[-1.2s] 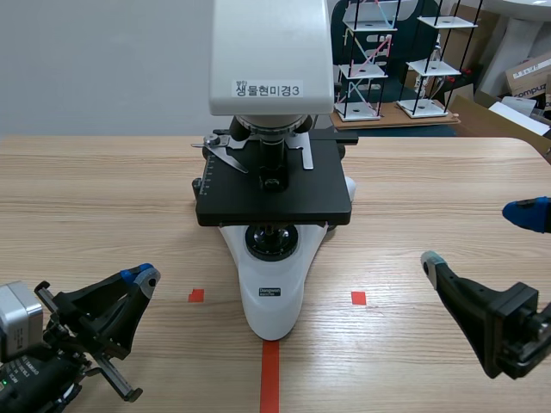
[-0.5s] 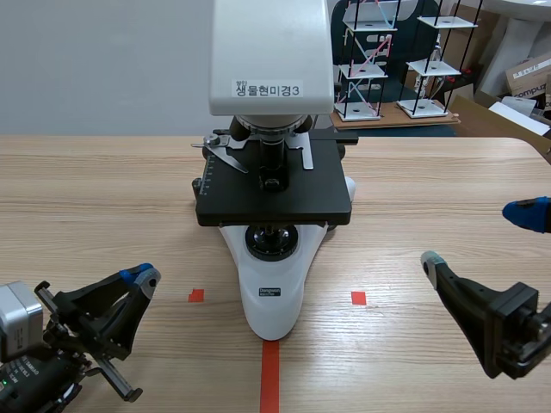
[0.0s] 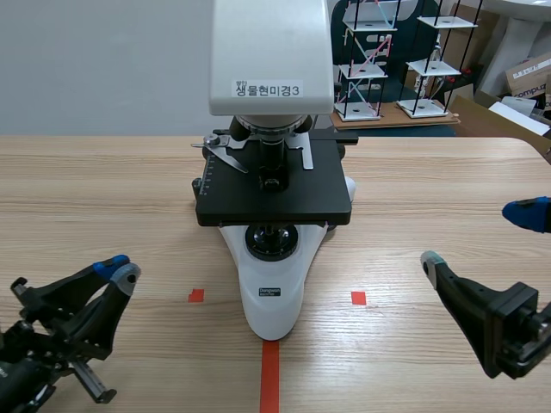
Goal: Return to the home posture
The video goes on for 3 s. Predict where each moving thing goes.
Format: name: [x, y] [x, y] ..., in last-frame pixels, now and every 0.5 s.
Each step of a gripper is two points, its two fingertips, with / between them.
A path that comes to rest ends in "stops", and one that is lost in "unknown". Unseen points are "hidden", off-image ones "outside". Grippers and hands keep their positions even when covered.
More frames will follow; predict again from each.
left gripper: [125, 259]/[135, 268] [15, 222]/[52, 256] [12, 189]/[63, 235] [9, 162]/[71, 218] stops

